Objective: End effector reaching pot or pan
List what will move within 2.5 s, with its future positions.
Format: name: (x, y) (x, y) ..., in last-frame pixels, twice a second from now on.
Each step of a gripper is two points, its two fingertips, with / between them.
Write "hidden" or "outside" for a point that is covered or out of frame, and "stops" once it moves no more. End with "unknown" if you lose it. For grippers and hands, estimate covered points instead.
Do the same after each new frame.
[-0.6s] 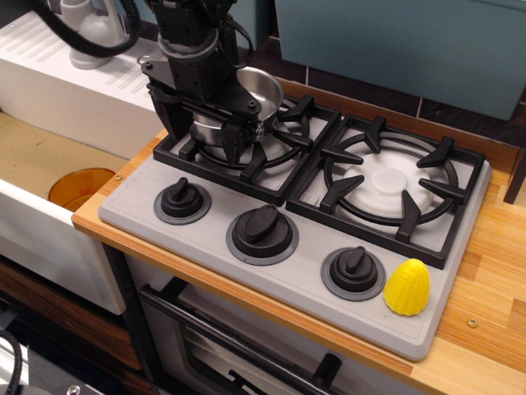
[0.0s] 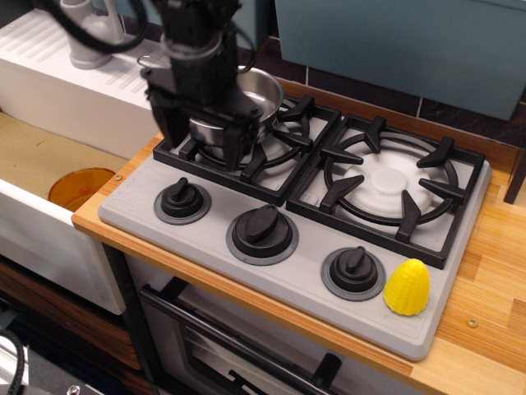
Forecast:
black robot gripper: (175, 146)/(232, 170) (201, 129)/(258, 152) (226, 112)/(285, 134) (247, 101)/(307, 123) (249, 118)/(307, 140) (251, 136)/(308, 158)

